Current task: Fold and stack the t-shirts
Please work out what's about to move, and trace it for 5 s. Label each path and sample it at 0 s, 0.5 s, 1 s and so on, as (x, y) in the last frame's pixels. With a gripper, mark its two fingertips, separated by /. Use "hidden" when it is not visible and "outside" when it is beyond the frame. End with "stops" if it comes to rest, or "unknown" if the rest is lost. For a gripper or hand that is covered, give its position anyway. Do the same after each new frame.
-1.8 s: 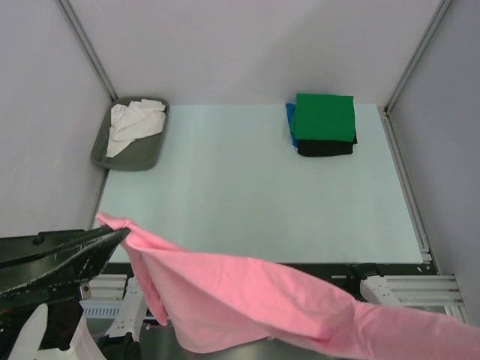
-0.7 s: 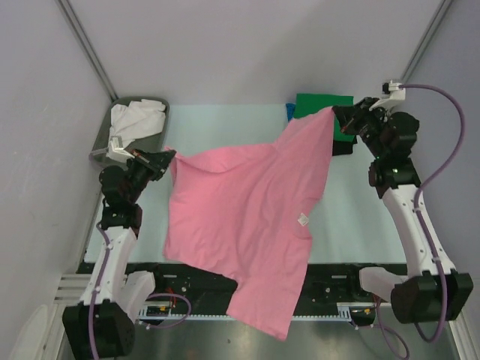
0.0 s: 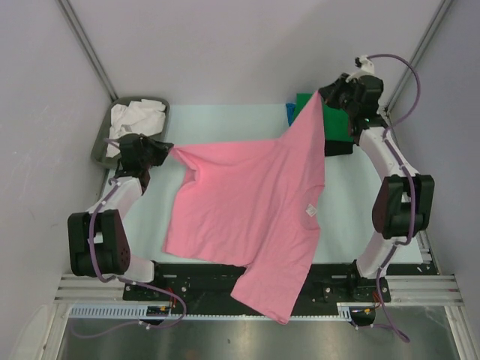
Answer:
pink t-shirt: (255, 209) (245, 201) stops
robot's left gripper: (172, 145)/(172, 145) (168, 130)/(168, 129) (170, 149)/(183, 131) (167, 176)/(182, 159) (168, 187)/(184, 171) (170, 190)/(186, 174) (169, 193)/(185, 176) (169, 192)/(185, 175) (167, 194)/(182, 177) (167, 218)/(184, 201) (165, 241)/(183, 222)
robot's right gripper: (320, 90)/(320, 90) (281, 85)/(281, 85) (290, 95)/(310, 100) (295, 136)/(317, 139) (301, 154)/(318, 160) (295, 156)/(303, 159) (298, 161)/(298, 161) (311, 159)/(311, 159) (315, 154)/(334, 164) (292, 131)/(318, 137) (274, 160)/(301, 160)

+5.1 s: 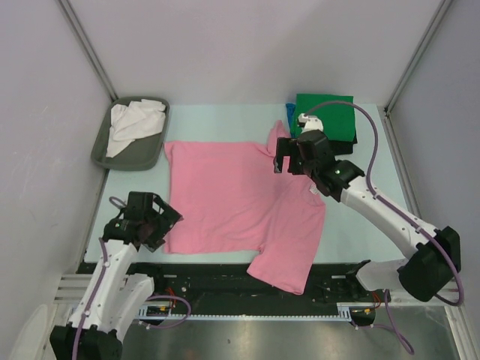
robot's left gripper: (164, 240)/(180, 219) (158, 257)/(172, 233) (155, 264)/(163, 238) (161, 265)/(168, 244) (162, 261)/(168, 245) (165, 253)/(170, 242) (160, 243)/(160, 243) (139, 249)/(139, 249) (137, 254)/(139, 241) (132, 216)/(138, 190) (164, 180)/(175, 159)
robot's right gripper: (276, 161)/(302, 160) (278, 165)/(304, 163) (281, 164)/(306, 162) (282, 165)/(306, 163) (283, 165)/(307, 164) (283, 166)/(307, 165) (283, 165)/(307, 164) (283, 165)/(307, 164) (283, 165)/(307, 164) (294, 153)/(317, 160) (263, 124)/(284, 128)

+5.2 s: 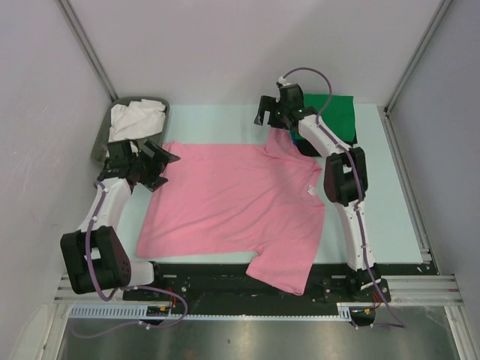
folded green t-shirt: (323, 118) (325, 118) (329, 119) (337, 119) (344, 120) stops
folded black t-shirt: (325, 135) (327, 136) (331, 136) (338, 137) (344, 137) stops
folded blue t-shirt: (313, 126) (315, 126) (319, 127) (326, 127) (331, 128) stops
robot's right gripper: (257, 122)/(277, 125) (271, 124)/(290, 128) (276, 124)/(296, 130) (290, 123)/(310, 129) (288, 121)/(308, 129) (280, 130)/(287, 134) (287, 133)/(287, 133) (284, 123)/(302, 131) (258, 113)/(278, 115) (257, 118)/(277, 119) (260, 126)/(279, 127)

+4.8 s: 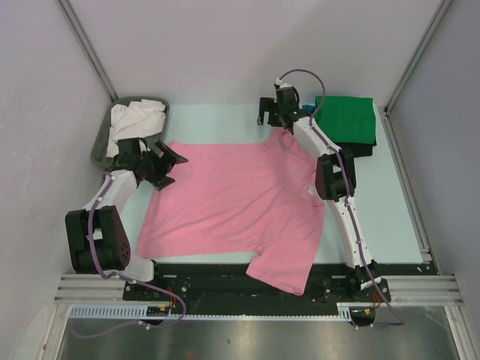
robot's left gripper: (175, 179)/(187, 161) (175, 180)/(187, 161) (175, 181)/(187, 162) (175, 182)/(188, 164) (172, 169)/(185, 152) (168, 205)/(185, 190) (172, 229)/(188, 212) (171, 223)/(187, 206) (171, 221)/(188, 204) stops
robot's right gripper: (259, 121)/(279, 122) (259, 126)/(278, 129) (251, 119)/(267, 126) (245, 114)/(256, 124) (262, 66)/(284, 67) (293, 174)/(318, 177) (302, 222)/(324, 230) (318, 185)/(336, 199) (306, 151)/(321, 163) (302, 152)/(314, 161) (306, 158)/(307, 159)

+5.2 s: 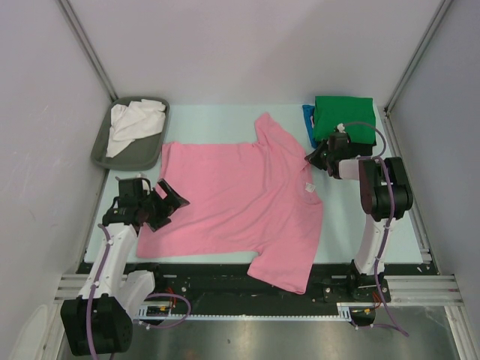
robot's left gripper: (171, 219)/(188, 203) (171, 220)/(188, 203) (170, 219)/(187, 203) (167, 211)/(185, 195) (152, 224)/(173, 207) (141, 250)/(164, 231) (152, 259)/(166, 236) (150, 259)/(160, 234) (149, 253)/(152, 243) (151, 256)/(153, 246) (150, 262)/(154, 248)
robot's right gripper: (308, 158)/(308, 158) (317, 158)/(317, 158) (323, 162)/(323, 162) (322, 137)/(340, 152) (276, 169)/(300, 170) (268, 208)/(291, 204) (269, 217)/(290, 212) (266, 221)/(287, 215) stops

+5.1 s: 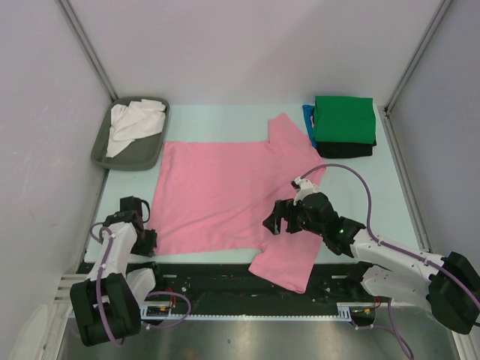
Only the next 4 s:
pink t-shirt: (243, 201) (243, 201) (244, 201) (244, 201) (245, 201) (245, 201) (244, 197) (243, 191) (243, 185)
robot's left gripper: (152, 255)/(153, 249) (152, 249)/(152, 249) (161, 237)/(161, 237) (168, 230)/(168, 230) (169, 230)/(169, 230) (169, 230)/(169, 230) (169, 230)/(169, 230) (165, 209)/(165, 209) (164, 209)/(164, 209)
robot's right gripper: (264, 222)/(284, 217) (266, 223)/(286, 219) (280, 244)/(302, 246) (289, 280)/(312, 283) (293, 283)/(311, 285) (293, 288)/(302, 288) (299, 278)/(299, 278) (304, 223)/(304, 223) (304, 187)/(304, 187)

